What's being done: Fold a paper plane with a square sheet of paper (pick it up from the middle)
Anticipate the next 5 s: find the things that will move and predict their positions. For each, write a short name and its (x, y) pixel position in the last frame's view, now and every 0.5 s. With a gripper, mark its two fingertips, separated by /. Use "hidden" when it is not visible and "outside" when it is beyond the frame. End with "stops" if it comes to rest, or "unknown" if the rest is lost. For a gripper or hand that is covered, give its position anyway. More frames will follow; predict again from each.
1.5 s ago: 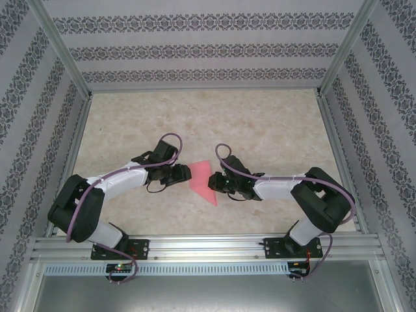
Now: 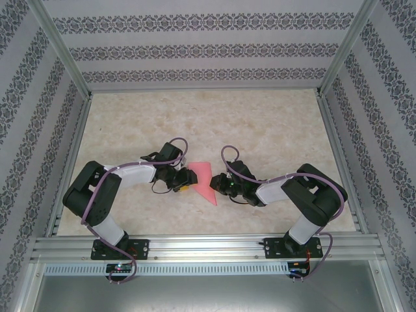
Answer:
robot's left gripper: (189, 188)/(196, 184) (193, 184)/(199, 180) (198, 178)/(201, 177) (199, 176)/(199, 176) (197, 175)/(197, 175) (197, 175)/(198, 175) (197, 176)/(198, 176) (194, 176)/(198, 173) (181, 170)/(191, 165) (181, 173)/(191, 167) (189, 175)/(197, 171)
robot's right gripper: (209, 185)/(211, 185) (209, 185)/(211, 185) (209, 184)/(211, 185) (212, 183)/(218, 186) (207, 192)/(215, 188) (201, 193)/(208, 188) (203, 189)/(205, 188) (204, 188)/(204, 188) (203, 192)/(203, 192) (205, 192)/(205, 192) (206, 187)/(206, 187)

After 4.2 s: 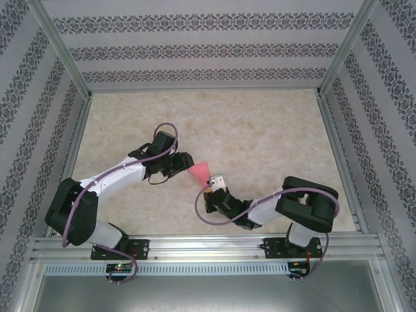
robot's left gripper: (181, 170)/(191, 165) (183, 174)/(192, 170) (191, 178)/(201, 172) (193, 177)/(205, 170) (192, 177)/(201, 172) (195, 175)/(198, 173) (195, 175)/(197, 173) (195, 175)/(197, 174) (186, 172)/(194, 169) (178, 169)/(187, 165) (187, 172)/(195, 168)

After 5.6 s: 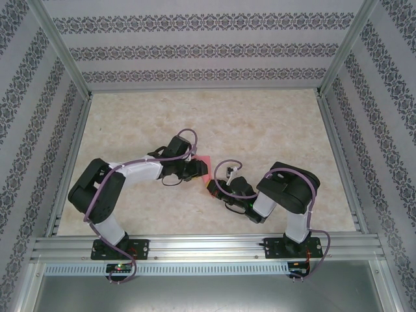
robot's left gripper: (200, 176)/(207, 173) (205, 173)/(211, 170) (207, 169)/(212, 167) (206, 170)/(212, 167) (207, 169)/(213, 167) (207, 169)/(213, 167) (207, 169)/(213, 166) (201, 163)/(209, 159) (194, 171)/(203, 167) (200, 174)/(207, 170) (203, 173)/(210, 169)
robot's right gripper: (206, 184)/(206, 184) (207, 184)/(208, 185) (205, 182)/(210, 183) (206, 184)/(215, 183) (205, 186)/(214, 181) (209, 185)/(214, 182) (210, 183)/(211, 183) (204, 186)/(204, 186) (204, 183)/(204, 183) (201, 184)/(201, 184) (202, 184)/(205, 185)

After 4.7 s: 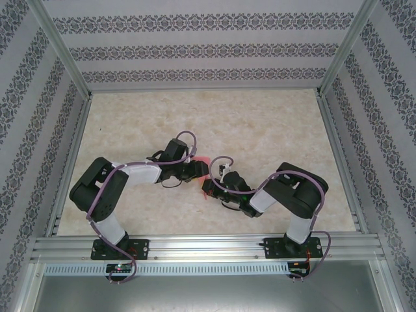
robot's left gripper: (201, 176)/(208, 172) (203, 173)/(210, 170) (204, 171)/(212, 167) (204, 170)/(212, 167) (204, 170)/(211, 167) (203, 170)/(211, 167) (204, 169)/(211, 166) (200, 166)/(210, 162) (202, 170)/(211, 166) stops
robot's right gripper: (202, 185)/(202, 185) (202, 185)/(204, 186) (205, 185)/(205, 185) (204, 183)/(210, 184) (200, 182)/(209, 180) (202, 183)/(207, 181) (206, 182)/(206, 182) stops

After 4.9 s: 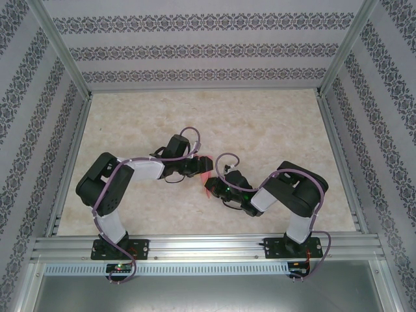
robot's left gripper: (204, 171)/(213, 168) (204, 172)/(213, 168) (204, 170)/(214, 167) (204, 170)/(214, 167) (205, 169)/(214, 165) (207, 169)/(216, 165) (209, 166)/(218, 162) (212, 166)/(220, 161) (212, 167)/(220, 160) (210, 157)/(216, 152) (213, 158)/(220, 152)

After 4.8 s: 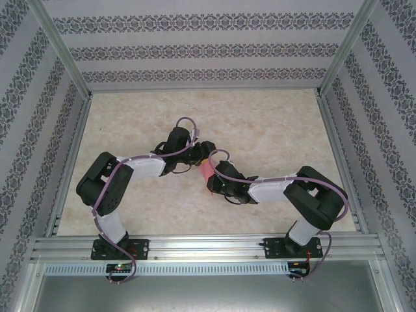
robot's left gripper: (211, 157)/(217, 151) (212, 161)/(219, 155) (208, 163)/(216, 158) (207, 164)/(214, 158) (205, 165)/(212, 160) (204, 166)/(211, 161) (202, 167)/(209, 162) stops
robot's right gripper: (209, 184)/(212, 185) (209, 184)/(212, 185) (209, 184)/(212, 185) (209, 184)/(211, 185) (210, 184)/(211, 185) (210, 185)/(211, 185) (210, 184)/(211, 185) (209, 180)/(213, 181) (203, 180)/(204, 181) (206, 185)/(206, 185) (207, 186)/(208, 186)

